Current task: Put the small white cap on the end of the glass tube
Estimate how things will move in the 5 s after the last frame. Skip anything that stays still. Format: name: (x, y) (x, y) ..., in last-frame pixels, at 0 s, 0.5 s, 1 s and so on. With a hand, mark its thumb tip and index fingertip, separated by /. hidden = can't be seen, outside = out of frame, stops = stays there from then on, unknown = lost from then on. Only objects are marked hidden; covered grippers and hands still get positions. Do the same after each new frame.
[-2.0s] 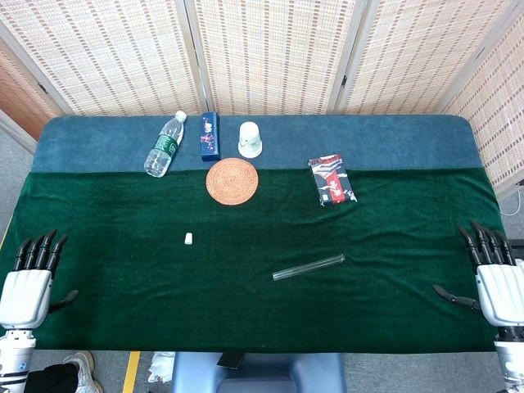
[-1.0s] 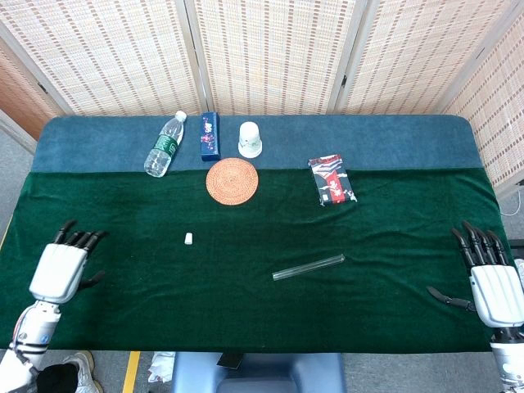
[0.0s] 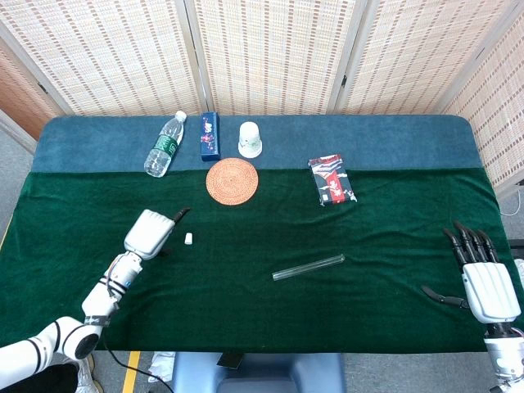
left robot hand: (171, 251)/(189, 209) (183, 245)/(201, 203) (188, 241)/(206, 198) (189, 235)/(204, 191) (187, 229)/(202, 184) (187, 227)/(202, 182) (186, 226)/(201, 180) (187, 232)/(198, 201) (190, 237)/(198, 217) (190, 236)/(197, 220) (189, 234)/(193, 223)

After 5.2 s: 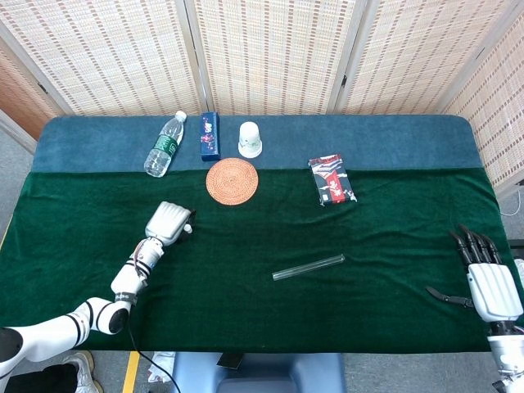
small white cap: (187, 228) (187, 228) (184, 225) (170, 222) (154, 227) (149, 232) (149, 233) (148, 233) (147, 233) (152, 232) (168, 230)
clear glass tube: (309, 267) (309, 267) (309, 267) (309, 267) (309, 267) (309, 267) (309, 267) (308, 267) (308, 266) (308, 260) (296, 249)
left robot hand: (188, 234)/(192, 223) (188, 234)/(192, 223) (185, 231)/(188, 219) (170, 228)/(173, 216) (152, 234)/(156, 222) (147, 239)/(151, 227) (147, 239)/(152, 228) (146, 240)/(151, 228) (145, 240)/(149, 228) (150, 239)/(154, 226) (166, 236)/(168, 223)
right robot hand: (427, 287)/(450, 232) (427, 287)/(451, 231) (424, 288)/(444, 232) (404, 287)/(409, 237) (366, 283)/(353, 247) (337, 285)/(318, 252) (324, 281)/(306, 253) (318, 276)/(303, 253) (314, 272)/(300, 255) (311, 264)/(303, 248) (295, 253)/(292, 239)

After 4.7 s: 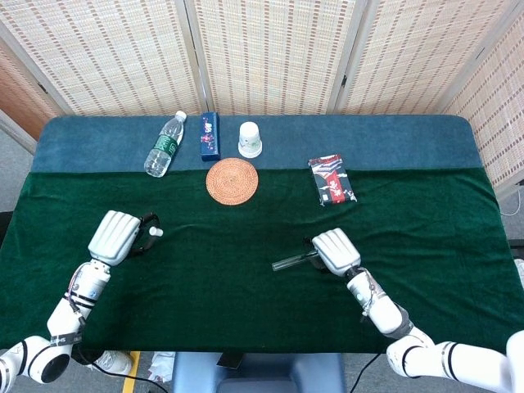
small white cap: (156, 232) (177, 228) (206, 241) (213, 242) (215, 242) (216, 242) (216, 243) (216, 243) (215, 247) (230, 251) (237, 258)
clear glass tube: (309, 255) (287, 244) (268, 248) (261, 250) (257, 250) (255, 250) (254, 250) (254, 251) (255, 249) (269, 247) (274, 252)
left robot hand: (154, 238)/(157, 225) (174, 235)/(176, 222) (203, 247)/(207, 234) (210, 248)/(214, 235) (211, 248)/(215, 236) (212, 249)/(216, 236) (213, 249)/(217, 236) (213, 249)/(218, 237) (208, 252)/(220, 212) (183, 248)/(192, 199) (169, 248)/(176, 198)
right robot hand: (310, 260)/(305, 243) (284, 249)/(282, 237) (263, 253)/(261, 239) (256, 256)/(253, 242) (252, 256)/(250, 242) (249, 255)/(247, 242) (246, 255)/(244, 242) (245, 255)/(243, 242) (251, 255)/(248, 242) (270, 253)/(267, 241) (277, 257)/(273, 245)

